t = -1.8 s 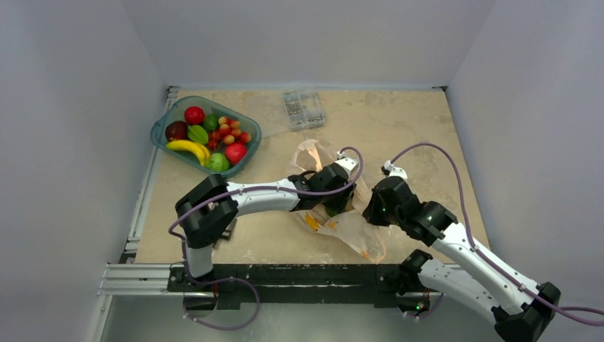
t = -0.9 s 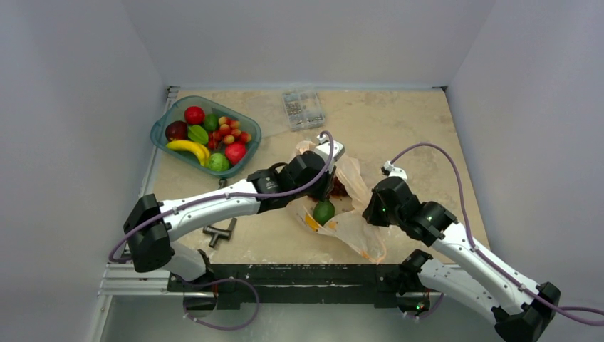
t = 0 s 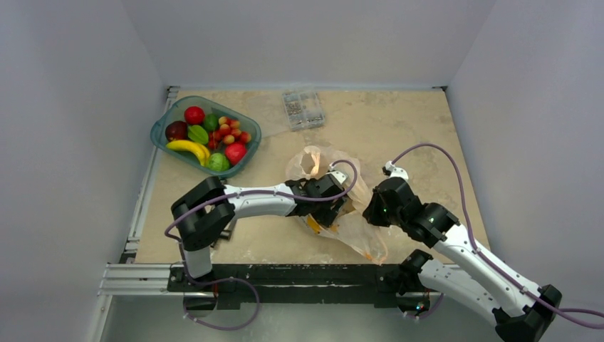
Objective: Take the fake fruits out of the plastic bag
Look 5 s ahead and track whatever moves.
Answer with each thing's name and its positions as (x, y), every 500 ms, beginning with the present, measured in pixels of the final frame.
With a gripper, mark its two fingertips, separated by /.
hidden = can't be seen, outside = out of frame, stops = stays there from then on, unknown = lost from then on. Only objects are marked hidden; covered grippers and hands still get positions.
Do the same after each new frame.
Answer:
dark green avocado: hidden hidden hidden (296, 161) hidden hidden (212, 142) (211, 143) hidden (210, 143) (210, 143)
robot's left gripper: (310, 205)/(329, 218) (316, 203)/(331, 214) (330, 189)/(344, 202) (312, 167)/(325, 184) (219, 145)/(240, 143) (204, 131)/(222, 126) (206, 140)/(222, 134) (198, 143)/(223, 131) (246, 182)/(266, 176) (286, 201)/(299, 210) (330, 195)/(341, 206)

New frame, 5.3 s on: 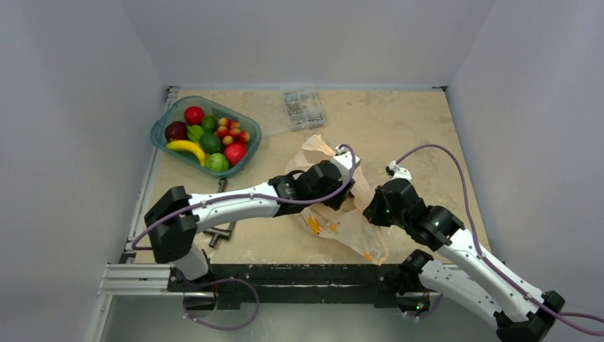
translucent plastic bag: (333, 197) (334, 197) (336, 197) (337, 197) (335, 197) (334, 196) (335, 195) (334, 193) (334, 193) (334, 193) (330, 184)
bunch of dark red grapes: hidden hidden hidden (335, 191) (336, 191) (335, 187) (321, 171) (253, 155) (226, 142) stops
robot's left gripper: (335, 187)/(346, 196) (324, 180)/(341, 191) (330, 179)/(345, 191) (337, 185)/(338, 186) (332, 186)/(333, 188) (335, 187)/(336, 189) (320, 173)/(321, 175) (230, 144)/(232, 144) (219, 147)/(222, 146) (215, 127)/(235, 127) (227, 146)/(249, 144)

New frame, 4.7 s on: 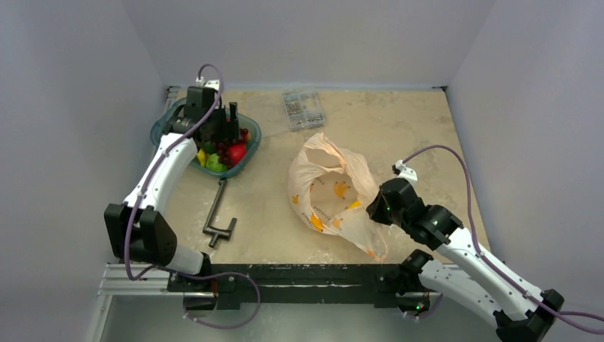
translucent plastic bag: (334, 193) (325, 177) (315, 177) (321, 195) (321, 198) (320, 198) (322, 197) (327, 193) (344, 180) (377, 166) (401, 166)
yellow banana: hidden hidden (315, 187) (314, 191) (312, 194) (310, 194) (314, 196) (325, 197) (325, 187) (245, 142) (208, 132)
robot's left gripper: (213, 134)/(238, 133) (247, 172)/(265, 171) (278, 180)/(291, 186) (315, 192)/(329, 204) (305, 193)/(318, 204) (310, 185)/(321, 196) (312, 193)/(317, 199) (331, 198)/(336, 204) (333, 189)/(335, 196) (244, 137)/(252, 137) (196, 125)/(203, 121)
robot's right gripper: (367, 208)/(369, 209) (349, 189)/(350, 189) (338, 179)/(339, 179) (343, 209)/(345, 209) (344, 207)/(345, 207) (344, 208)/(345, 208) (346, 207)/(347, 207) (351, 204)/(353, 204) (371, 193)/(372, 193) (406, 187)/(408, 188) (419, 179)/(421, 180)

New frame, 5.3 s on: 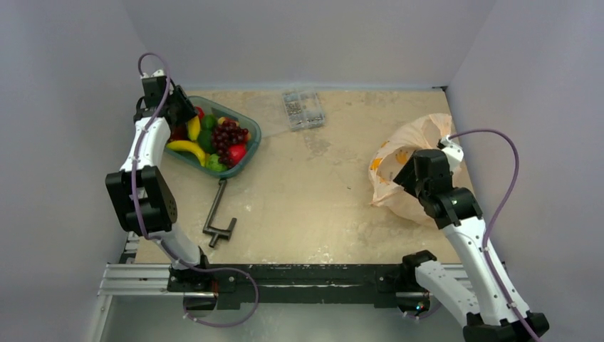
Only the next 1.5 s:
yellow banana: (191, 126) (187, 133) stops
robot's left gripper: (189, 117)/(197, 112) (189, 126)/(202, 118) (218, 117)/(233, 112) (220, 133)/(239, 142)
robot's right gripper: (401, 174)/(418, 184) (386, 171)/(411, 181) (387, 160)/(418, 168) (408, 150)/(441, 157)

